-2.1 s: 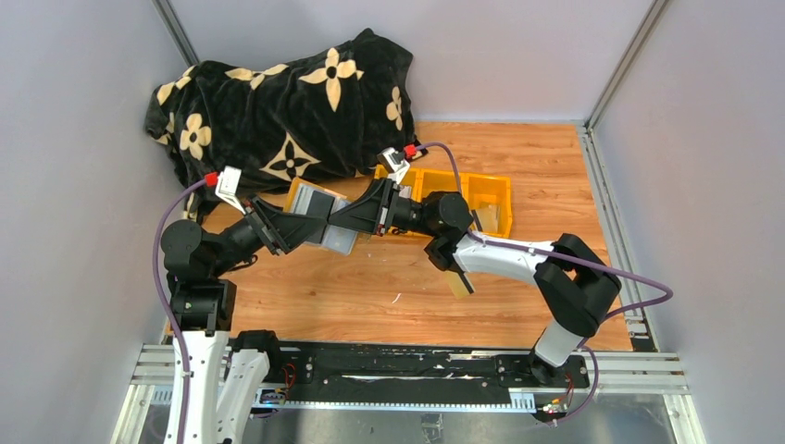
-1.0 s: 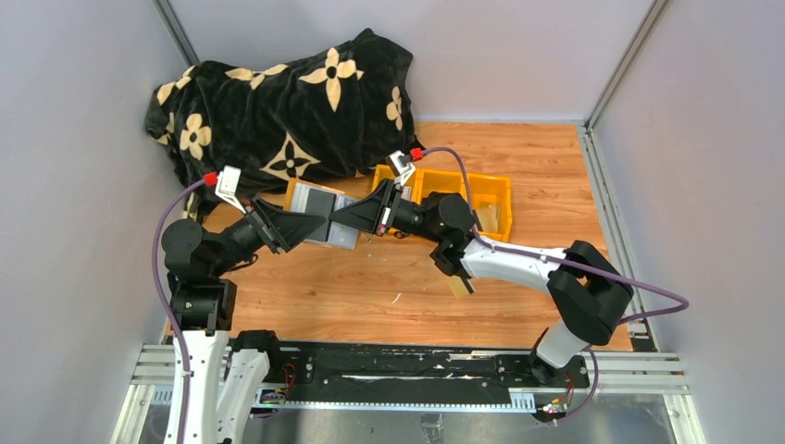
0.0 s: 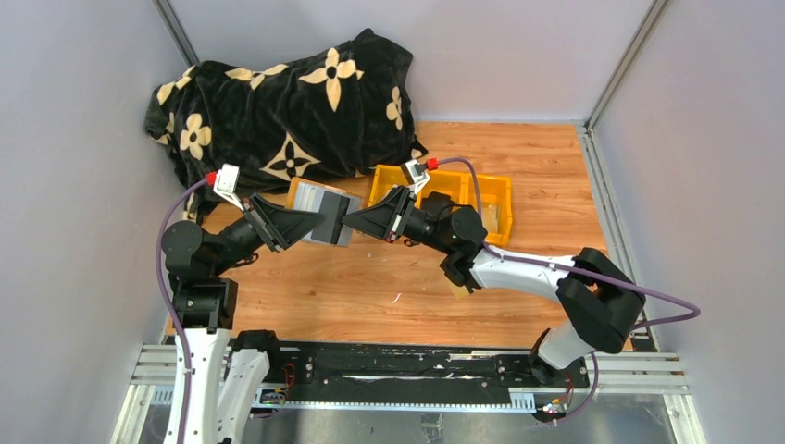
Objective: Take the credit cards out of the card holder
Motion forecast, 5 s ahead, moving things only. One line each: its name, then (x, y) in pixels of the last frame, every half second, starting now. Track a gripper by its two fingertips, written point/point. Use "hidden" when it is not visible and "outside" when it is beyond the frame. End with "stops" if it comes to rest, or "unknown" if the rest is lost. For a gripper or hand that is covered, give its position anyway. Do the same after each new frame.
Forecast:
black credit card: (331, 217) (338, 219) (344, 221) (398, 196) (438, 175) (443, 201) (439, 206) stops
robot's right gripper: (343, 217)/(342, 217) (335, 211)/(332, 211) (339, 216)/(339, 216) (383, 204)/(383, 204) (445, 171)/(445, 171) (442, 195)/(442, 195) (434, 200)/(436, 201) (425, 180)/(444, 182) (374, 178)/(374, 169) (358, 226)/(350, 216) (341, 225)/(341, 225)

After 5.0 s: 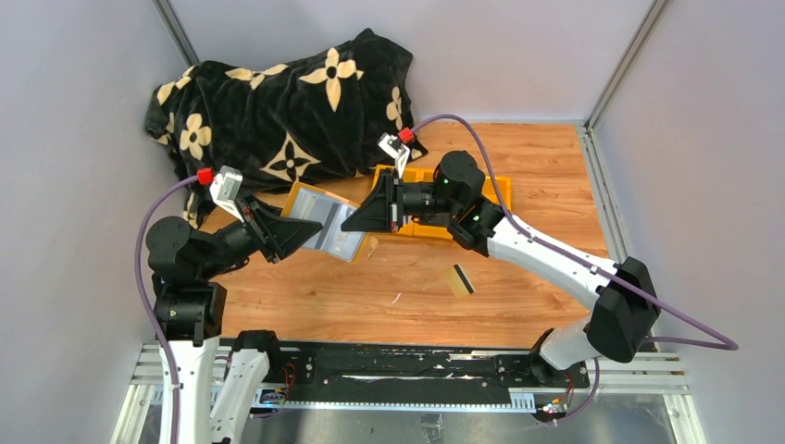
robot's left gripper: (317, 217)/(321, 222) (315, 219)/(326, 232) (314, 219)/(322, 228) (296, 205)/(307, 210) (317, 218)/(319, 221) (311, 216)/(314, 219) (316, 219)/(318, 221) (319, 221)/(321, 223) (322, 223)/(324, 225) (319, 218)/(321, 220) (317, 214)/(319, 215)
robot's right gripper: (341, 225)/(341, 225) (340, 223)/(340, 223) (340, 224)/(340, 224) (338, 231)/(338, 231) (341, 232)/(341, 232) (363, 217)/(368, 210) (365, 207)/(372, 192) (342, 225)/(342, 221) (344, 229)/(343, 227) (368, 203)/(370, 196) (331, 236)/(333, 232)

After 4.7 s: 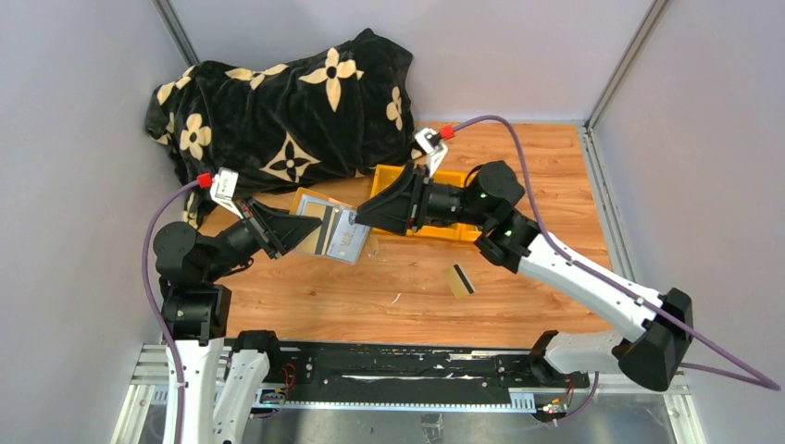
gold credit card with black stripe: (316, 228) (313, 223) (309, 218) (313, 220) (319, 224) (321, 226) (321, 225) (321, 223) (345, 220) (412, 205) (479, 191)
robot's right gripper: (355, 216)/(356, 209) (330, 237)/(331, 233) (319, 226)/(319, 225) (323, 226)/(323, 226) (331, 230)/(331, 230) (334, 233)/(334, 233) (332, 236)/(331, 235) (327, 224)/(327, 224) (339, 229)/(339, 229) (403, 204)/(403, 204) (488, 189)/(488, 189)

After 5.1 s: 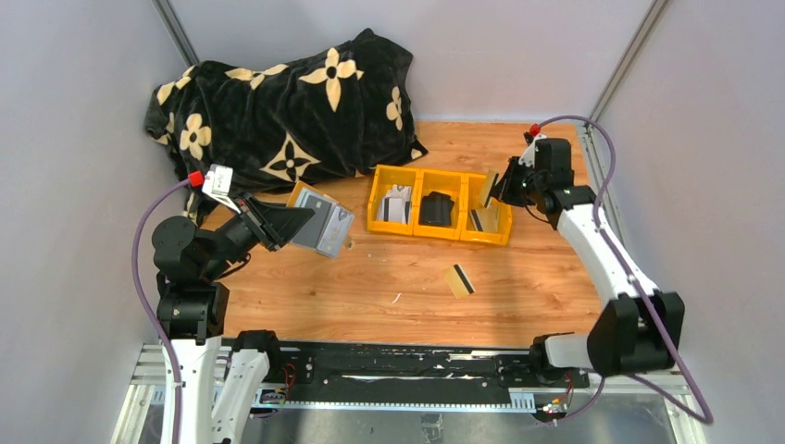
yellow card holder with clear sleeves: (318, 220) (318, 220) (318, 219) (318, 215) (320, 204) (322, 202) (322, 207) (328, 222) (324, 252) (315, 283) (319, 271)
gold credit card with black stripe: (488, 189) (488, 200) (487, 210) (486, 216) hidden hidden hidden hidden hidden (486, 216) hidden
robot's left gripper: (309, 206)/(312, 207) (309, 207)/(312, 208) (309, 206)/(312, 207) (308, 202)/(311, 203) (307, 187)/(309, 188) (308, 185)/(309, 187) (303, 183)/(310, 188) (293, 183)/(318, 203) (313, 218)/(330, 249) (328, 249)/(336, 269) (332, 255)/(333, 258)
robot's right gripper: (492, 192)/(492, 192) (490, 206)/(490, 206) (486, 207)/(490, 208) (462, 177)/(484, 180) (383, 203)/(390, 196) (353, 217)/(351, 210) (346, 214)/(346, 214) (355, 214)/(355, 213) (358, 248)/(358, 247) (340, 262)/(340, 261) (342, 273)/(341, 252)

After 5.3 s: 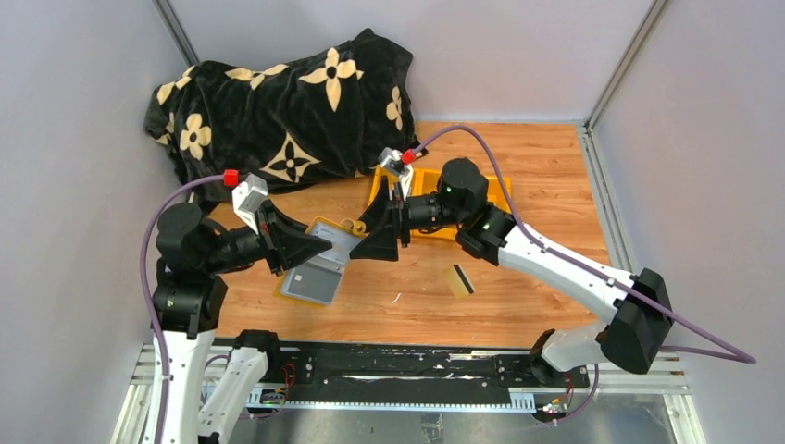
yellow card holder with clear sleeves: (320, 261) (326, 257) (332, 261) (341, 265) (345, 265) (345, 253) (354, 252) (358, 254) (360, 255) (353, 254) (348, 242)
robot's left gripper: (330, 239)/(331, 242) (325, 220)/(326, 222) (328, 228)/(337, 244) (337, 251)/(339, 258) (338, 255)/(339, 257) (335, 244)/(336, 246) (337, 249)/(340, 257) (338, 253)/(339, 257) (337, 252)/(339, 257) (337, 247)/(338, 248) (335, 237)/(336, 238)
robot's right gripper: (350, 254)/(349, 233) (341, 225)/(340, 224) (345, 233)/(345, 231) (345, 246)/(345, 244) (341, 259)/(340, 245) (342, 253)/(342, 252) (352, 253)/(352, 252) (357, 257)/(357, 255) (355, 255)/(355, 254) (350, 257)/(350, 256) (368, 225)/(371, 213)

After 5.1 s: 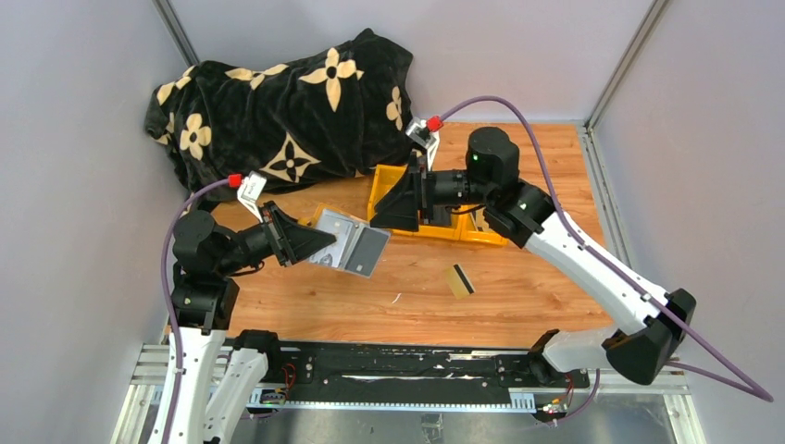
yellow card holder with clear sleeves: (347, 240) (341, 231) (334, 226) (327, 220) (330, 221) (333, 222) (330, 216) stops
robot's left gripper: (334, 234)/(335, 235) (329, 225)/(331, 226) (326, 221)/(328, 221) (320, 213)/(322, 214) (325, 216)/(327, 216) (325, 216)/(327, 216) (320, 210)/(322, 210) stops
robot's right gripper: (370, 221)/(373, 209) (342, 241)/(343, 236) (333, 245)/(335, 242) (328, 234)/(328, 234) (336, 237)/(336, 237) (337, 233)/(337, 233) (331, 221)/(332, 222) (323, 215)/(323, 215) (330, 218)/(330, 218) stops

